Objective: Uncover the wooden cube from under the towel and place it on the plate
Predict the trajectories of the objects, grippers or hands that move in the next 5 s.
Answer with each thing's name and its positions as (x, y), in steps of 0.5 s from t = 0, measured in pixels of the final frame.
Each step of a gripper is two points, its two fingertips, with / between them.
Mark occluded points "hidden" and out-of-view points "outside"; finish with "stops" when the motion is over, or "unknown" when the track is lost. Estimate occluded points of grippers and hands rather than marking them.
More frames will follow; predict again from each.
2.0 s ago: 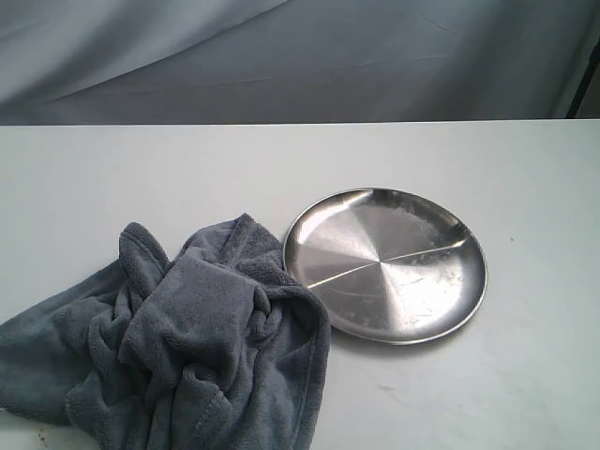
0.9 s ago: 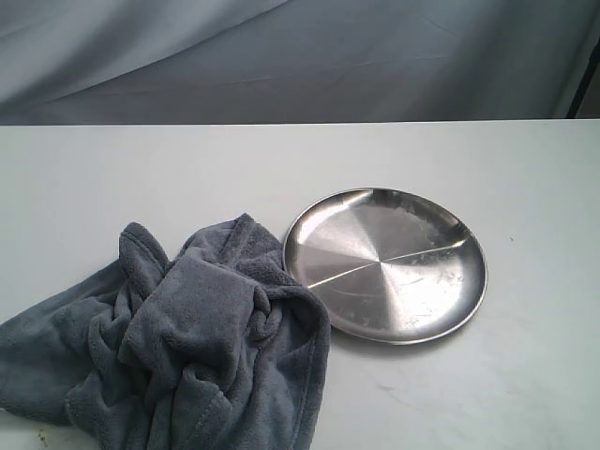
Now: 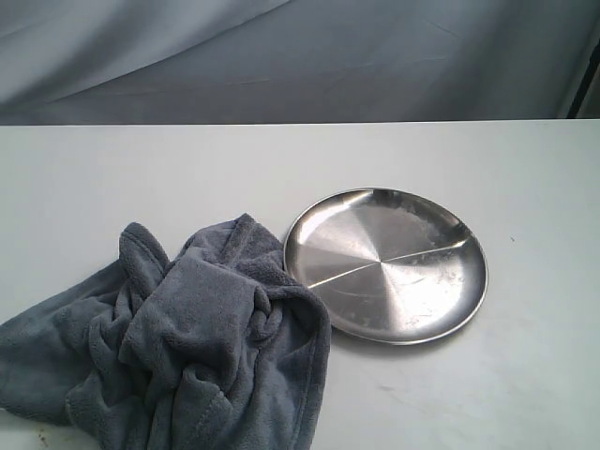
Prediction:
robot's right gripper: outside outside outside (509, 103)/(509, 103) (396, 159)/(396, 159) (330, 269)/(330, 269) (280, 369)/(280, 369) (164, 323)/(164, 323) (204, 244)/(204, 244) (293, 210)/(293, 210) (337, 295)/(337, 295)

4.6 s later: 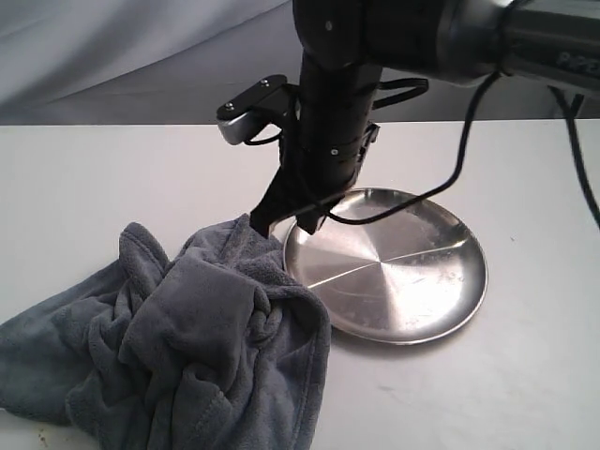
robot's right gripper: (306, 222)/(306, 222) (327, 319)/(327, 319) (230, 411)/(230, 411) (163, 246)/(163, 246) (279, 239)/(279, 239) (304, 282)/(304, 282) (288, 303)/(320, 274) (299, 307)/(317, 290) (308, 300)/(309, 299) (301, 261)/(301, 260) (251, 217)/(252, 217)

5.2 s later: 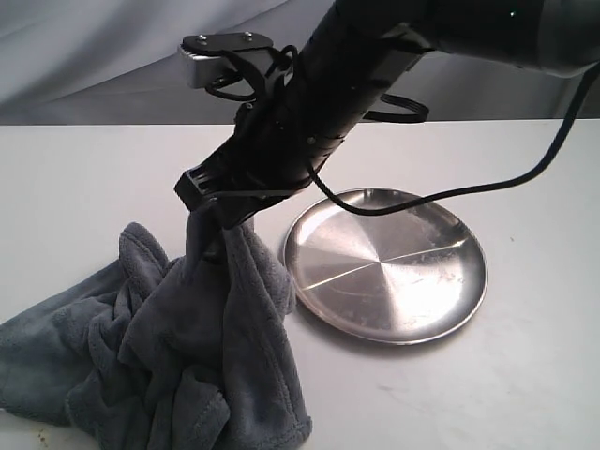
grey towel: (167, 339) (156, 329) (145, 317) (130, 268) (129, 267) (143, 283) (150, 300) (154, 316) (150, 328) stops
robot's right gripper: (226, 217)/(227, 217) (169, 197)/(170, 197) (103, 154)/(104, 154) (52, 40)/(54, 41) outside (152, 25)/(159, 31) (148, 52)/(208, 75) (164, 103)/(235, 104) (174, 160)/(243, 157) (217, 224)/(286, 217) (200, 275)/(260, 270)

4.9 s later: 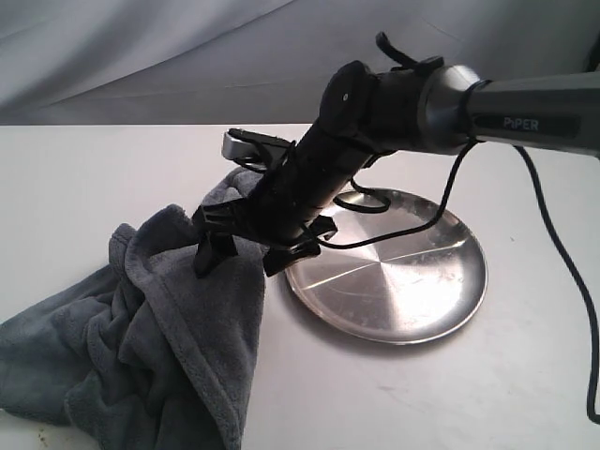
grey towel: (150, 328) (150, 329) (150, 330) (127, 322) (118, 288) (128, 245) (145, 255) (152, 271) (152, 278) stops
wooden cube: hidden hidden hidden (172, 325) (158, 337) stops
robot's right gripper: (203, 270)/(266, 266) (214, 270)/(246, 268) (214, 234)/(218, 234) (125, 215)/(131, 217) (91, 127)/(96, 131) (152, 55)/(155, 59) (202, 90)/(205, 93) (184, 119)/(230, 141) (200, 181)/(253, 173) (238, 245)/(284, 205) (164, 295)/(219, 267)

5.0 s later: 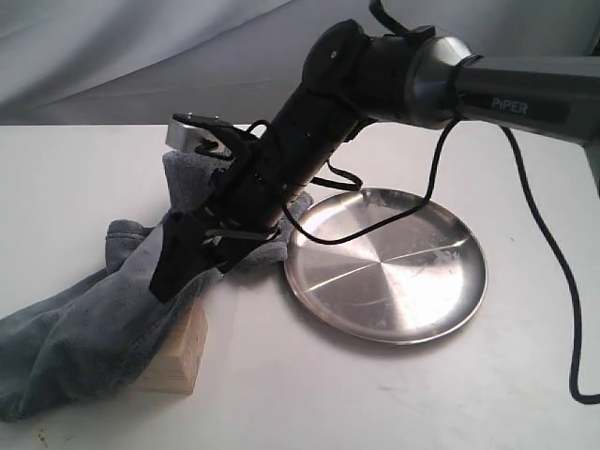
grey towel: (152, 278) (152, 278) (152, 278) (151, 278) (150, 280) (149, 280) (148, 280) (136, 277) (126, 247) (151, 224) (189, 214)
robot's right gripper: (164, 295)/(219, 267) (209, 312)/(224, 292) (199, 236)/(199, 236) (193, 294)/(244, 259) (173, 269)/(233, 240) (151, 318)/(201, 299) (165, 300)/(179, 295) (105, 286)/(108, 285) (22, 183)/(26, 183) (168, 132)/(171, 132) (246, 136)/(263, 135)

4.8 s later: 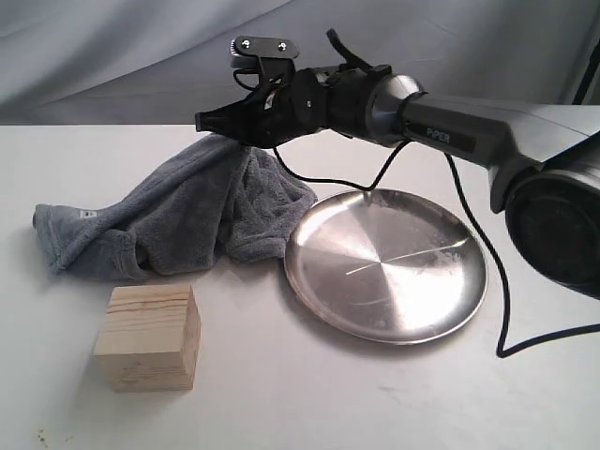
grey towel: (185, 215) (195, 214) (195, 208) stops
wooden cube: (148, 337) (148, 337) (148, 337) (148, 337) (148, 337) (148, 337) (148, 337) (156, 337) (162, 336) stops
robot's right gripper: (238, 129)/(240, 129) (232, 151)/(286, 146) (231, 123)/(288, 102) (228, 209)/(267, 173) (127, 279)/(160, 210) (99, 371)/(121, 263) (164, 379)/(170, 283) (168, 375)/(172, 282) (132, 365)/(164, 269) (96, 290)/(196, 257) (97, 339)/(197, 306)

